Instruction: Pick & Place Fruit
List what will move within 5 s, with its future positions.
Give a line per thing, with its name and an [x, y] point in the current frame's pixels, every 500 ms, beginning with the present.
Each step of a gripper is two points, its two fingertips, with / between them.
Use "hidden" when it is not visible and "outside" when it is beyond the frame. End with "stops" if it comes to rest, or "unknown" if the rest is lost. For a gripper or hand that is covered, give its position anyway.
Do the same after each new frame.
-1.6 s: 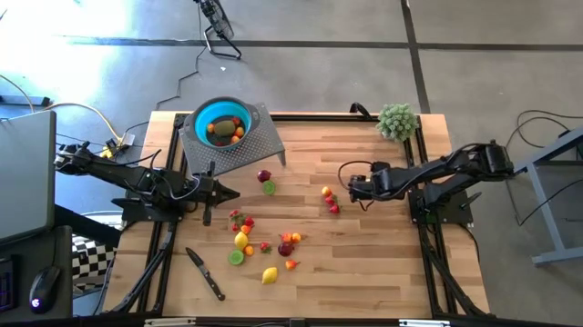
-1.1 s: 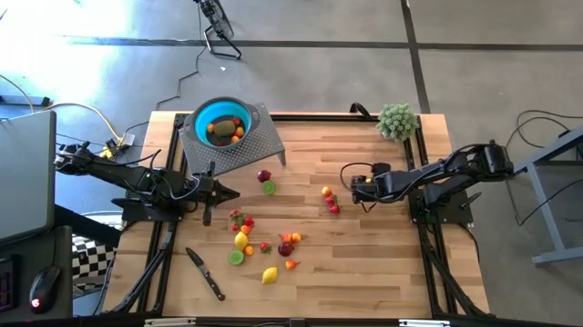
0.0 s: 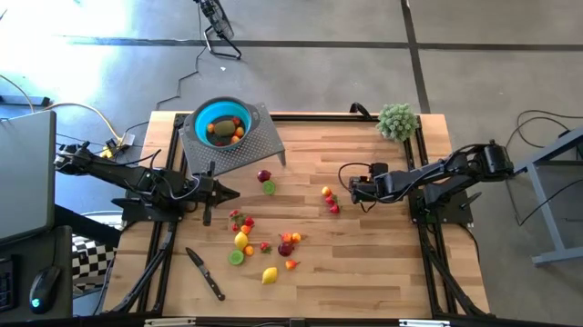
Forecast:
small orange fruit: hidden hidden hidden hidden hidden [321, 155] [307, 160] [296, 165] [283, 170] [260, 183] [258, 183]
robot's left gripper: [240, 194]/[240, 195] [240, 194]/[240, 195] [240, 194]/[240, 195] [240, 194]/[240, 195] [240, 193]/[240, 194] [239, 180]/[240, 181] [244, 185]/[244, 185] [247, 180]/[248, 186] [248, 181]/[250, 195] [250, 182]/[251, 195] [257, 182]/[258, 196]
robot's right gripper: [364, 180]/[373, 181] [365, 180]/[372, 181] [359, 181]/[366, 181] [335, 163]/[340, 161] [326, 153]/[329, 149] [318, 158]/[320, 153] [306, 163]/[308, 156] [294, 168]/[296, 160] [280, 178]/[281, 169] [258, 188]/[258, 179] [255, 189]/[255, 180]

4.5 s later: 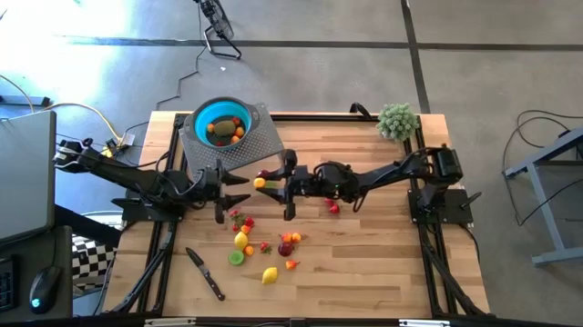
small orange fruit: [260, 183] [258, 183] [257, 184] [256, 184] [256, 186] [256, 186] [256, 186] [256, 186] [256, 187] [250, 180] [228, 157]
robot's left gripper: [250, 182]/[251, 195] [257, 182]/[258, 196] [258, 184]/[259, 198] [260, 184]/[260, 198] [260, 188]/[260, 194] [260, 191]/[260, 191] [260, 191]/[260, 191] [260, 192]/[260, 192] [260, 192]/[260, 192] [256, 185]/[256, 185] [233, 160]/[233, 160]
robot's right gripper: [258, 188]/[258, 179] [255, 189]/[255, 180] [254, 189]/[255, 180] [254, 189]/[255, 180] [254, 189]/[255, 180] [254, 189]/[255, 180] [254, 189]/[255, 180] [254, 191]/[255, 181] [256, 195]/[257, 176] [276, 193]/[278, 174] [282, 189]/[284, 174]

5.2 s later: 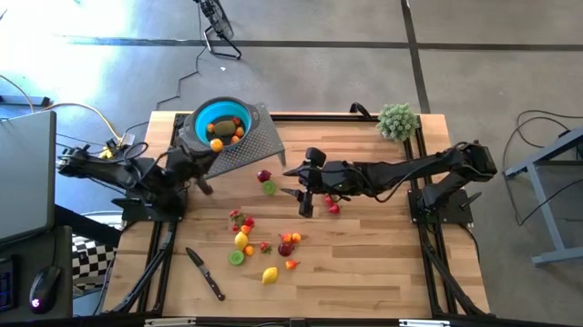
small orange fruit: [216, 144] [197, 126] [202, 127] [209, 122] [216, 113] [220, 113] [222, 117] stops
robot's left gripper: [221, 149]/[221, 149] [202, 131]/[202, 131] [205, 131]/[205, 131] [215, 129]/[215, 129] [214, 121]/[214, 121] [215, 121]/[215, 121] [217, 123]/[218, 124] [216, 116]/[219, 118] [221, 120]/[221, 120] [214, 134]/[214, 134] [211, 149]/[211, 149]

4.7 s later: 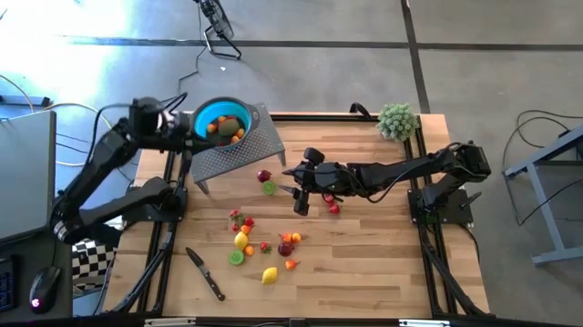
robot's left gripper: [215, 144]/[215, 144] [210, 152]/[210, 152] [217, 153]/[217, 153] [224, 158]/[224, 158] [233, 185]/[233, 185] [230, 200]/[230, 200] stops
robot's right gripper: [280, 186]/[283, 174] [282, 182]/[285, 170] [282, 182]/[285, 170] [282, 179]/[286, 167] [282, 179]/[286, 168] [284, 189]/[287, 178] [282, 192]/[285, 180] [312, 205]/[321, 191] [340, 213]/[346, 201] stops

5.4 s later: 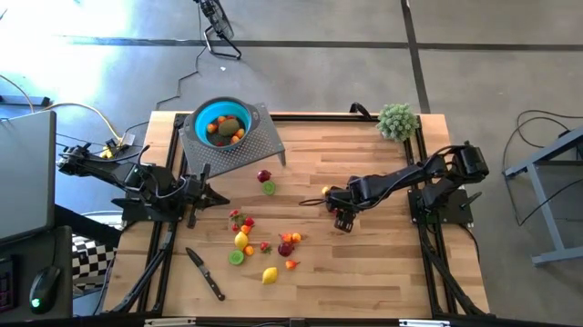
red strawberry: hidden hidden hidden [321, 203] [299, 185] [288, 172] [278, 168] [271, 172] stops
robot's left gripper: [230, 202]/[230, 202] [230, 202]/[230, 202] [230, 202]/[230, 202] [230, 202]/[230, 202] [230, 202]/[230, 202] [230, 202]/[230, 202] [230, 202]/[230, 202] [231, 203]/[231, 203] [231, 202]/[231, 202] [236, 195]/[235, 203] [246, 189]/[245, 206]
robot's right gripper: [341, 214]/[345, 203] [343, 210]/[344, 206] [343, 211]/[343, 210] [330, 206]/[330, 206] [305, 191]/[305, 191] [294, 171]/[294, 171] [284, 175]/[284, 175] [276, 177]/[276, 177] stops

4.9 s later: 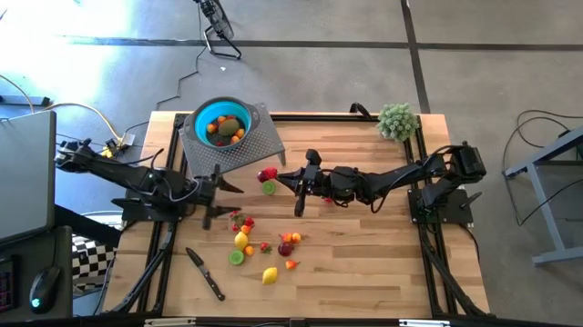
robot's left gripper: [244, 192]/[242, 209] [245, 172]/[248, 193] [248, 171]/[252, 191] [254, 175]/[256, 197] [266, 172]/[267, 192] [278, 174]/[277, 195] [279, 174]/[278, 196] [279, 174]/[278, 196] [279, 176]/[279, 194] stops

